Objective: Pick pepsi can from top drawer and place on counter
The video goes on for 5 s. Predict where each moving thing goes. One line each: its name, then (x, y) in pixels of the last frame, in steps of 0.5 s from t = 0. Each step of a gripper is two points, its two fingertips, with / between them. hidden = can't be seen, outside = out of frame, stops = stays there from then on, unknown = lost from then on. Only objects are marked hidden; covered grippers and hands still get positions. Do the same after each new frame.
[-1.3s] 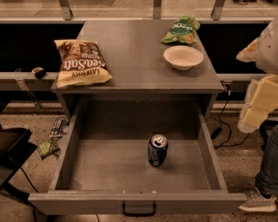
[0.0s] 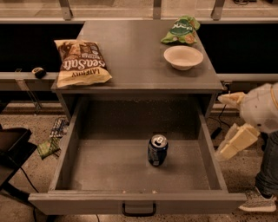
blue pepsi can: (158, 150) (158, 150) (158, 150) (158, 150) (158, 150) (158, 150) (158, 150) (158, 150) (159, 149) (155, 129) (151, 109)
robot gripper with yellow fingers: (218, 98)/(217, 158) (209, 101)/(206, 159) (200, 104)/(195, 160) (190, 107)/(183, 162) (176, 111)/(170, 163) (161, 114)/(157, 164) (158, 122)/(152, 162) (159, 132)/(152, 158) (160, 136)/(152, 155) (155, 115)/(147, 134) (150, 94)/(142, 114)

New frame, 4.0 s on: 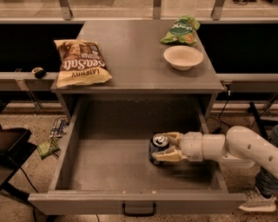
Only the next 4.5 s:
blue pepsi can: (159, 149) (155, 129) (151, 109) (149, 79) (159, 45) (154, 44) (149, 46) (145, 48) stops
robot gripper with yellow fingers: (160, 136)/(152, 155) (155, 115)/(147, 134) (150, 94)/(142, 114) (149, 64)/(139, 82) (158, 32)/(148, 46) (153, 34)/(143, 44) (147, 37)/(138, 46) (143, 40)/(134, 49) (144, 39)/(133, 50) (144, 37)/(132, 51)

